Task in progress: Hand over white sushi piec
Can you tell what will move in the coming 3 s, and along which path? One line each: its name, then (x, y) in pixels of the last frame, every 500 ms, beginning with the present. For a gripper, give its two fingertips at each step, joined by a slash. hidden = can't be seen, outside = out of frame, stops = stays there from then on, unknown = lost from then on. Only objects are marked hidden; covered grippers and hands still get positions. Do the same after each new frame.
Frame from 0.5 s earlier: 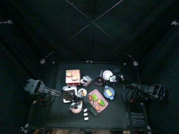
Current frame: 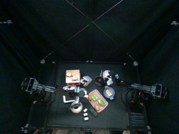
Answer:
white sushi piece: (86, 96) (87, 93) (87, 92) (87, 92) (87, 92) stops
left gripper: (88, 98)/(88, 95) (88, 95)/(88, 92) (88, 94)/(88, 91) (88, 94)/(88, 91) (88, 93)/(88, 90) stops
right gripper: (105, 74)/(110, 71) (97, 81)/(101, 76) (93, 84)/(96, 79) (91, 87)/(93, 81) (90, 89)/(91, 83) (89, 90)/(90, 84) (88, 90)/(89, 84)

